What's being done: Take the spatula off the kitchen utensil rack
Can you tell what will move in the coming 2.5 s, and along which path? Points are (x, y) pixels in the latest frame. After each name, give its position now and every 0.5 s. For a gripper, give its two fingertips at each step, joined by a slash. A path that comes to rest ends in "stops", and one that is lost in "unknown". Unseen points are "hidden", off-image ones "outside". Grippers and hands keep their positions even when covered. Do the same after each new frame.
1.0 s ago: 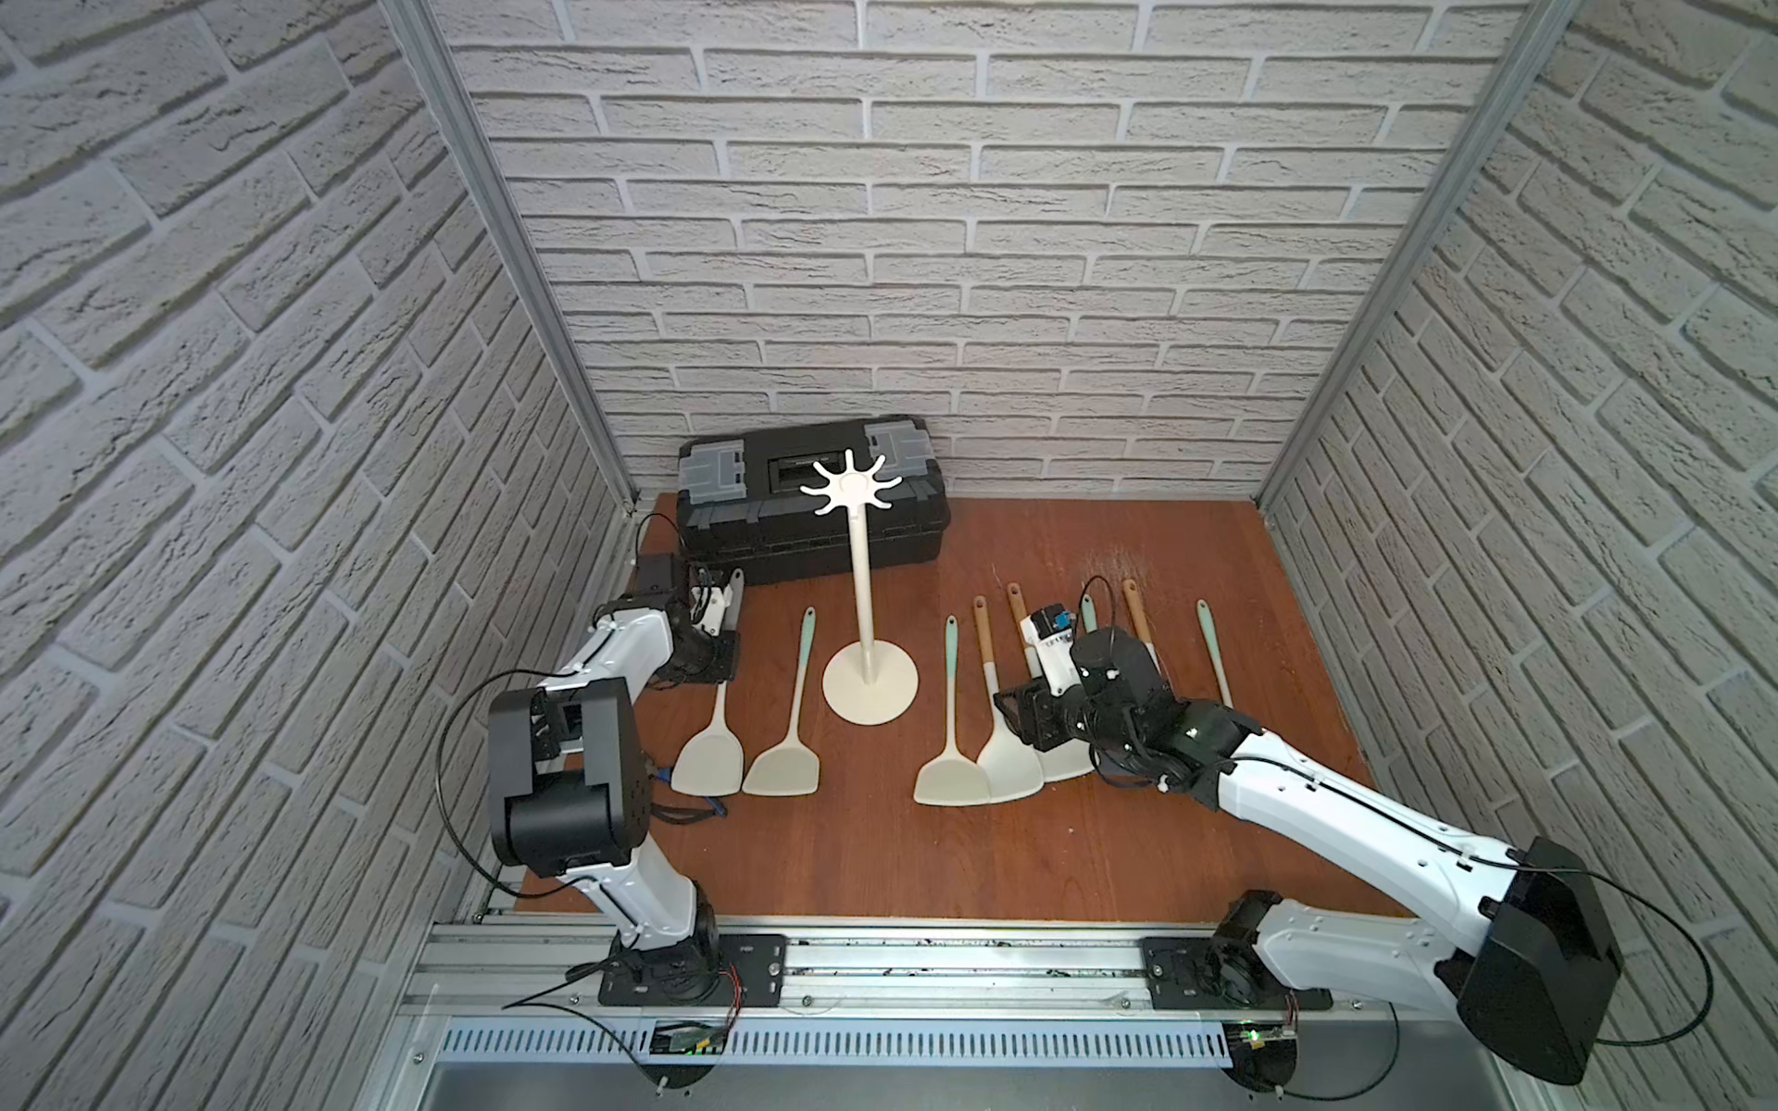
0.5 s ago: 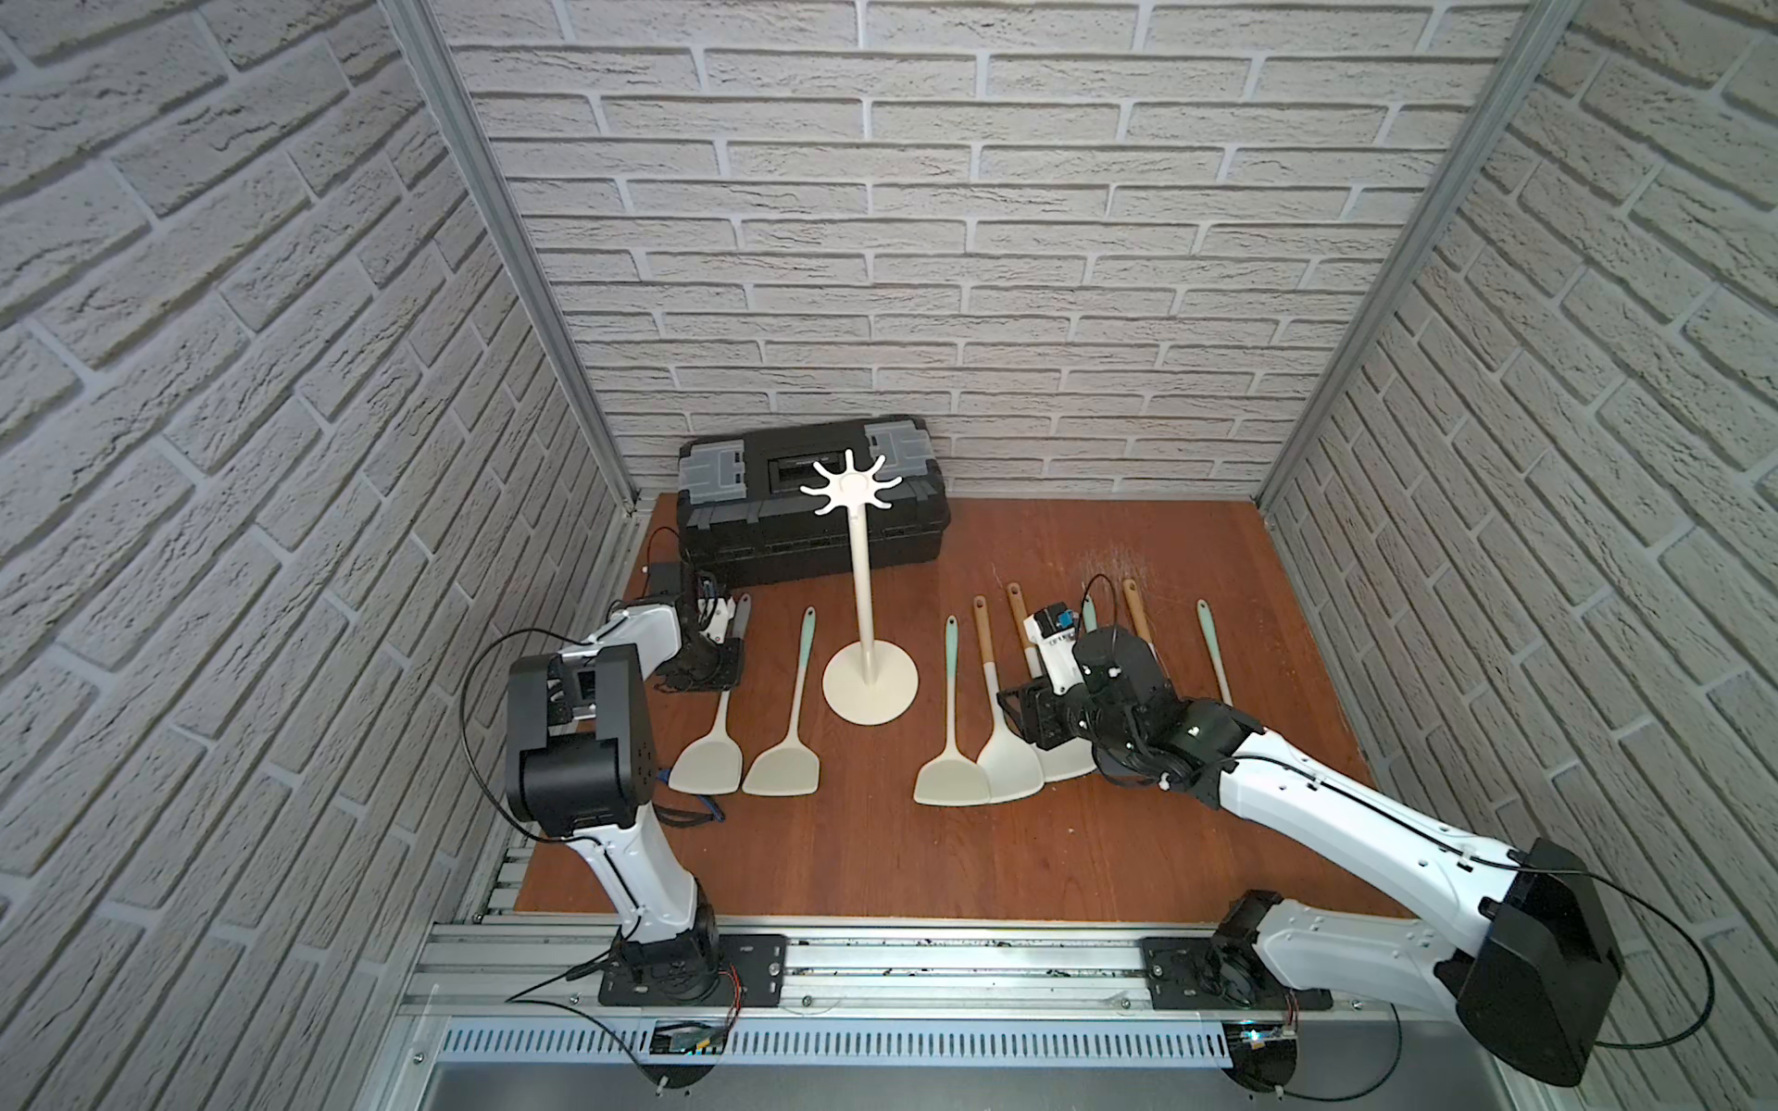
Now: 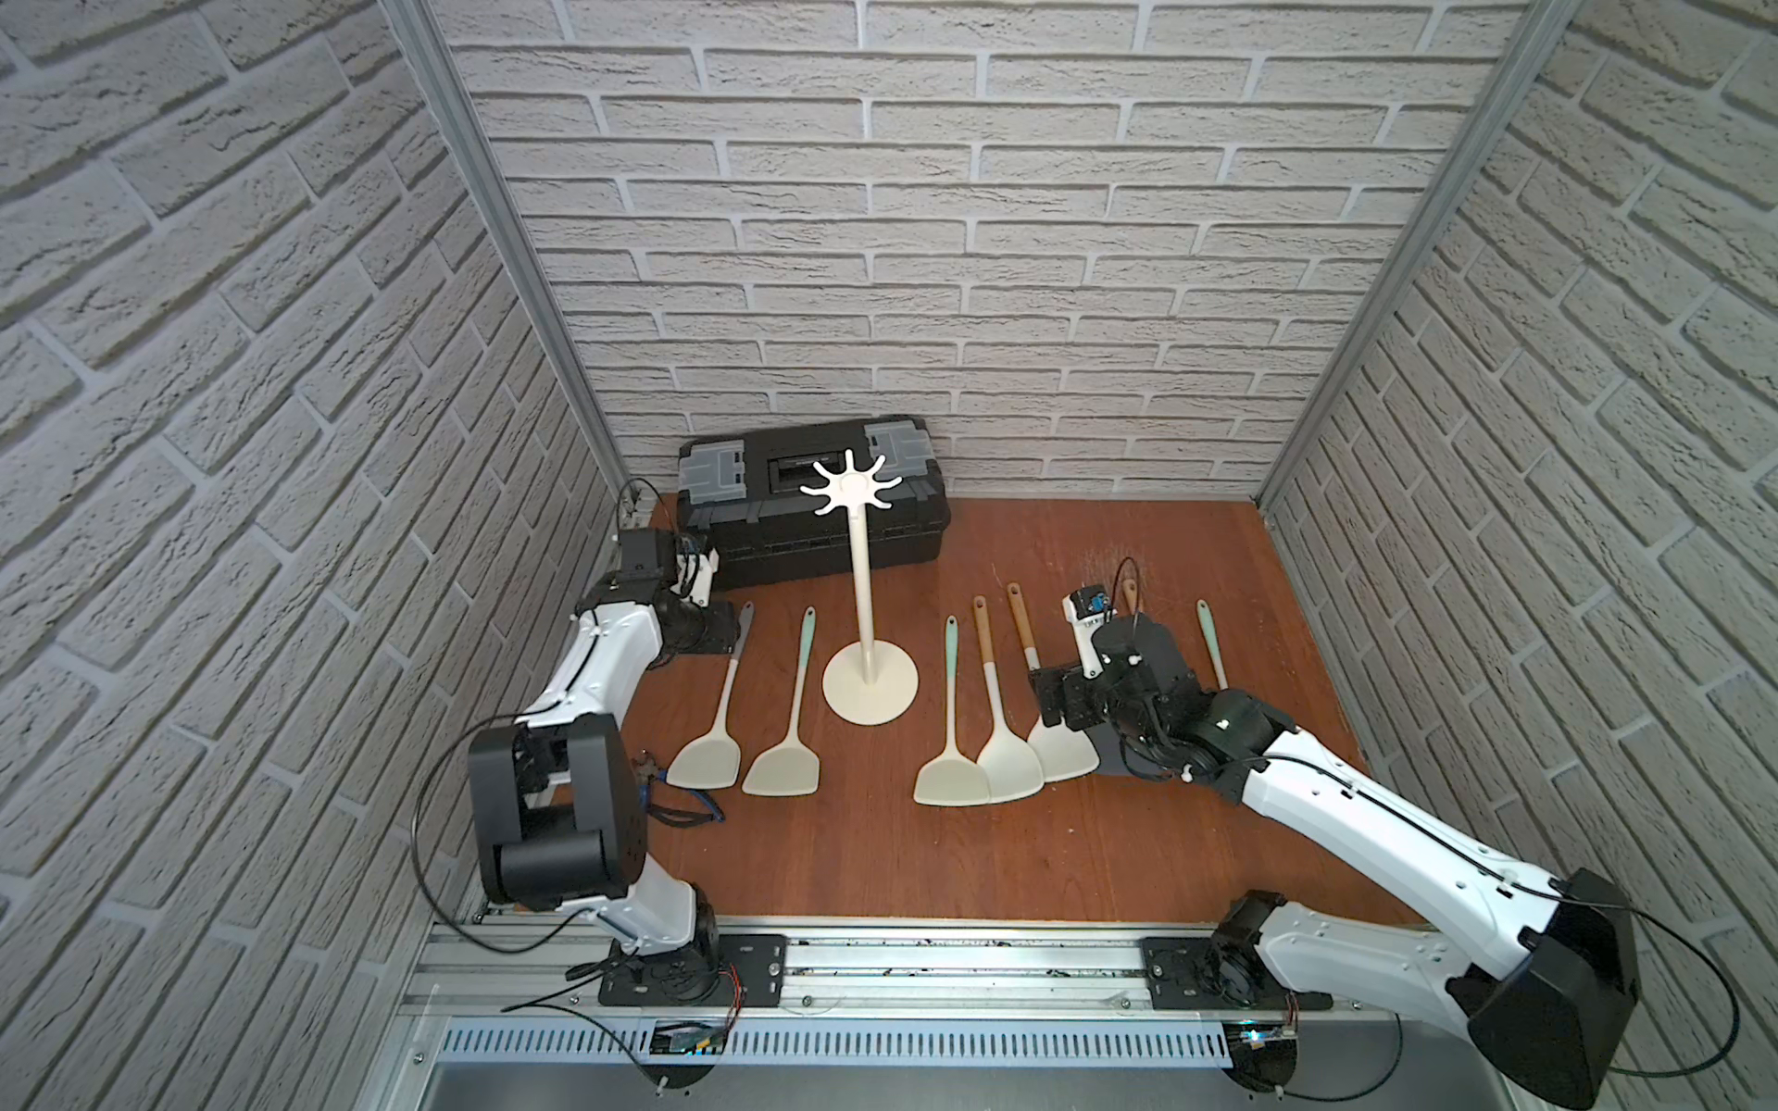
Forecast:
robot's left gripper: (700, 632)/(738, 632) (659, 676)/(730, 665) (666, 679)/(735, 671) (689, 646)/(754, 647) (678, 637)/(743, 635) (679, 652)/(744, 649)
robot's right gripper: (1033, 675)/(1097, 656) (1148, 661)/(1225, 663) (1138, 656)/(1208, 656) (1132, 644)/(1198, 643) stops

